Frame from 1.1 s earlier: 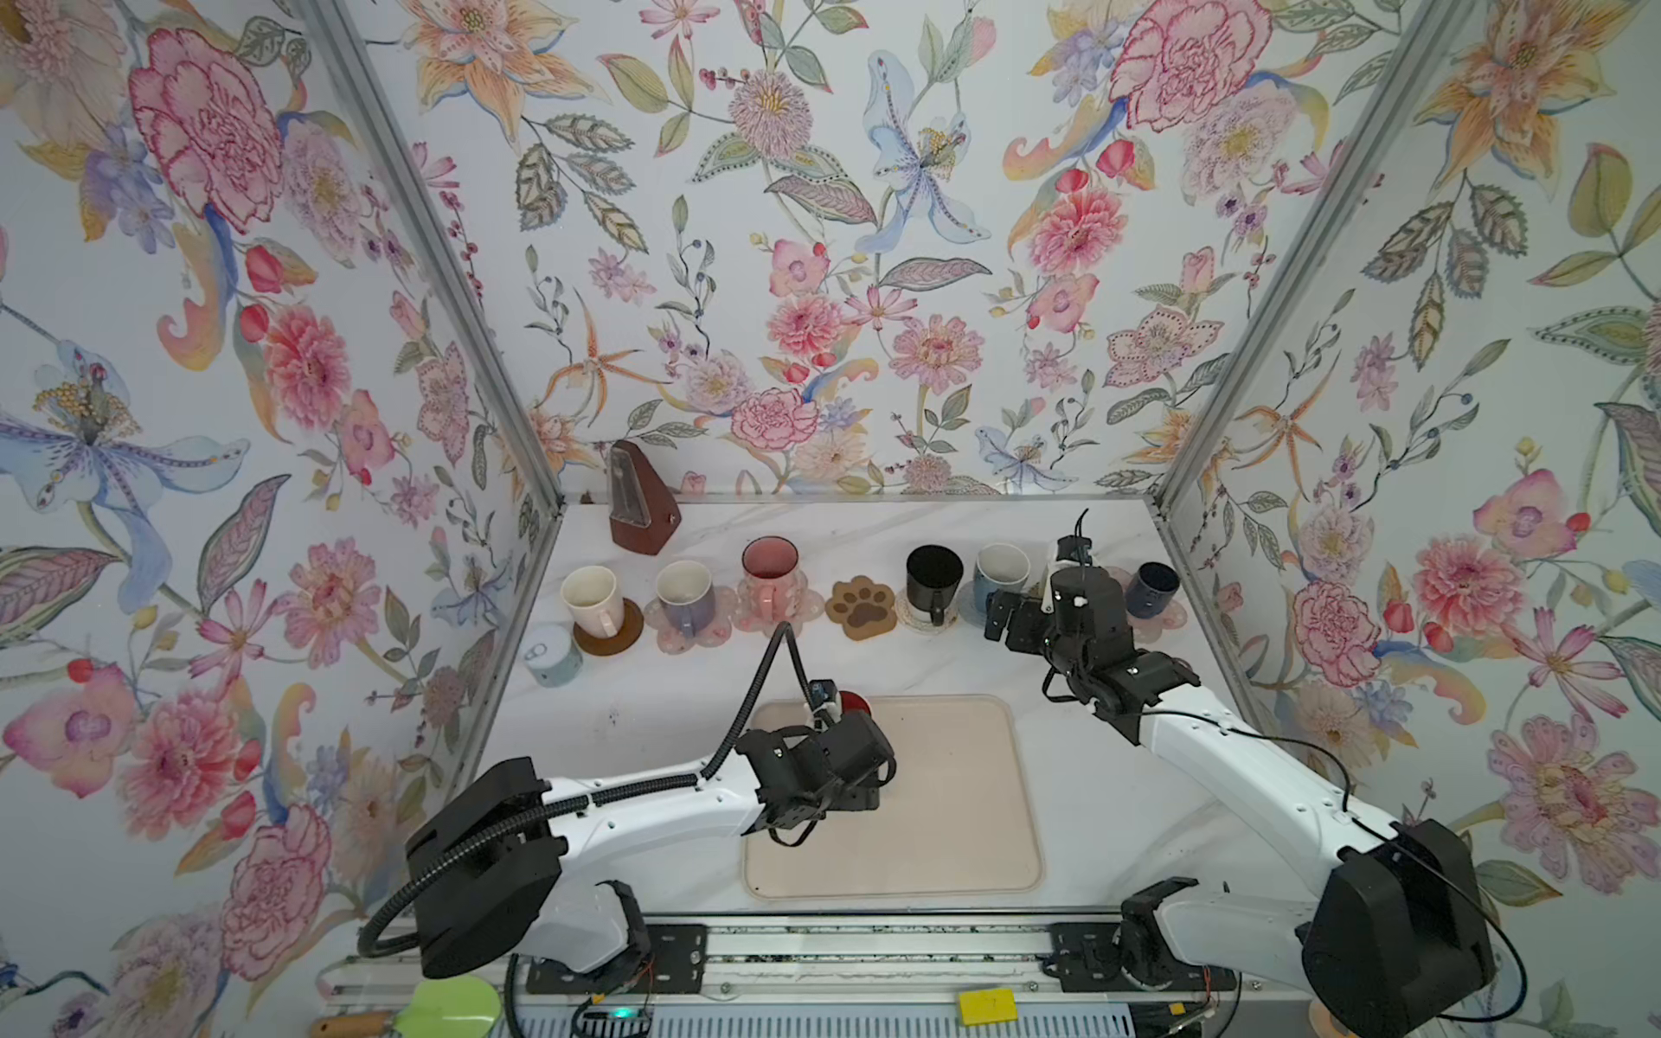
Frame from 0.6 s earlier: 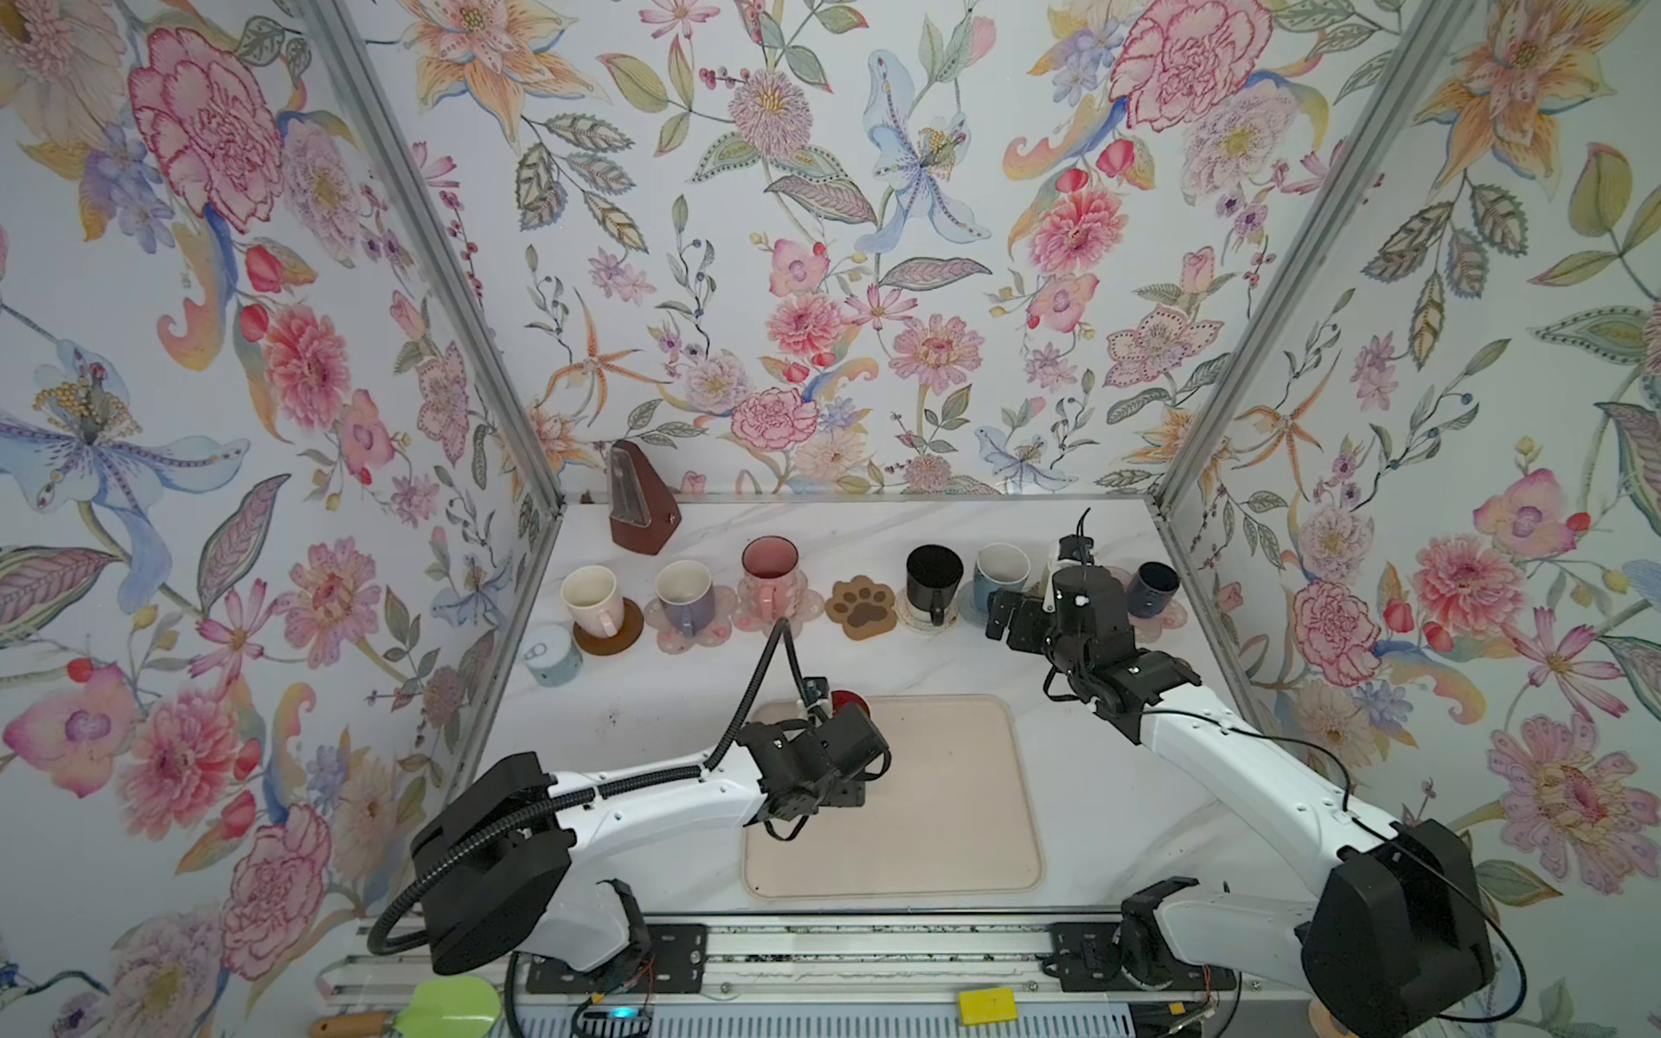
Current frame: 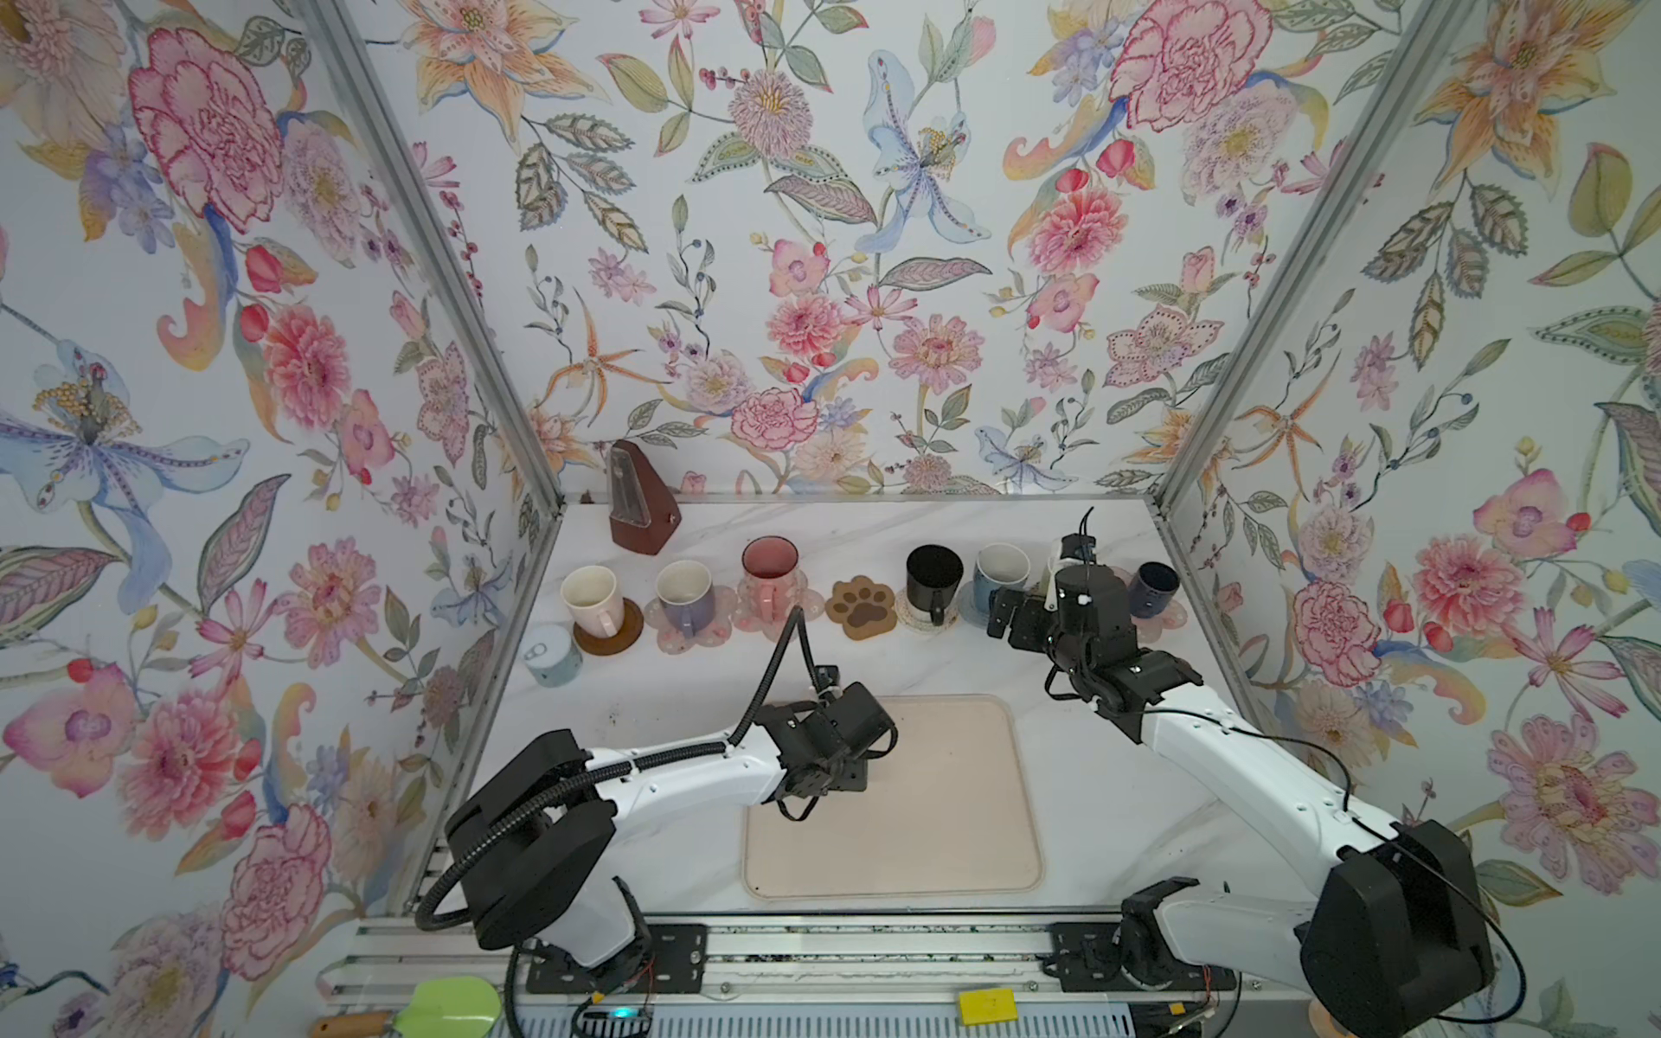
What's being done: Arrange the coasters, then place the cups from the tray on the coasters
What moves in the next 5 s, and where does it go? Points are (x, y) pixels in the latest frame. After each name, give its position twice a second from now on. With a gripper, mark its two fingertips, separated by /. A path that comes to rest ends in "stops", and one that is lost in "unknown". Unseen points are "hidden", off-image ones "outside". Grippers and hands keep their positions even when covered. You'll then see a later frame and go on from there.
left gripper: (833, 747)/(856, 753) (836, 745)/(854, 750) (836, 742)/(851, 747) (829, 703)/(845, 708) (849, 627)/(864, 632) (858, 604)/(874, 609) stops
right gripper: (989, 597)/(1033, 592) (989, 597)/(1033, 592) (991, 594)/(1035, 589) (991, 594)/(1035, 589) (1012, 600)/(1058, 597) (1026, 604)/(1072, 602) (1033, 605)/(1080, 602) stops

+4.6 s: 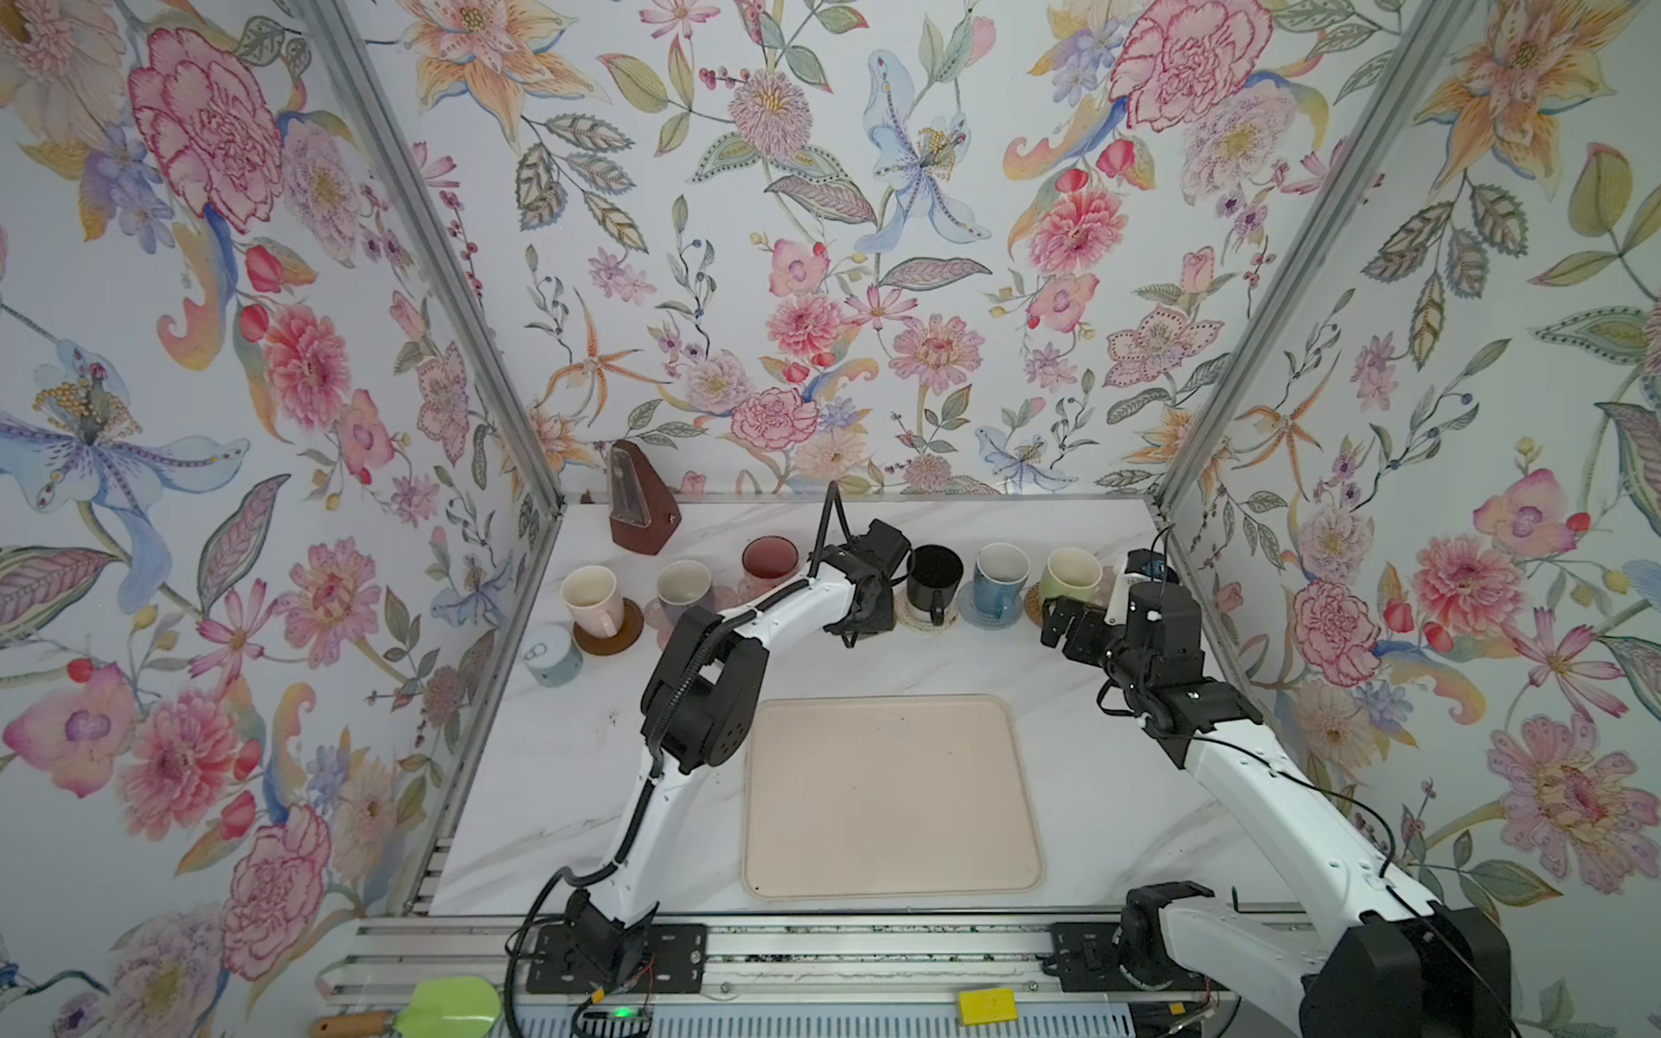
left gripper: (862, 599)/(882, 605) (862, 599)/(884, 605) (859, 599)/(888, 605) (848, 595)/(883, 601) (823, 592)/(864, 597) (776, 605)/(818, 605) (626, 659)/(690, 649) (566, 682)/(643, 658) (555, 677)/(629, 662) (572, 662)/(643, 650) (586, 649)/(657, 636)
right gripper: (1046, 605)/(1093, 602) (1046, 605)/(1093, 602) (1046, 605)/(1093, 602) (1047, 603)/(1094, 600) (1046, 602)/(1093, 599) (1041, 599)/(1090, 597) (1087, 625)/(1142, 623) (1077, 649)/(1151, 652) (1092, 636)/(1159, 642) stops

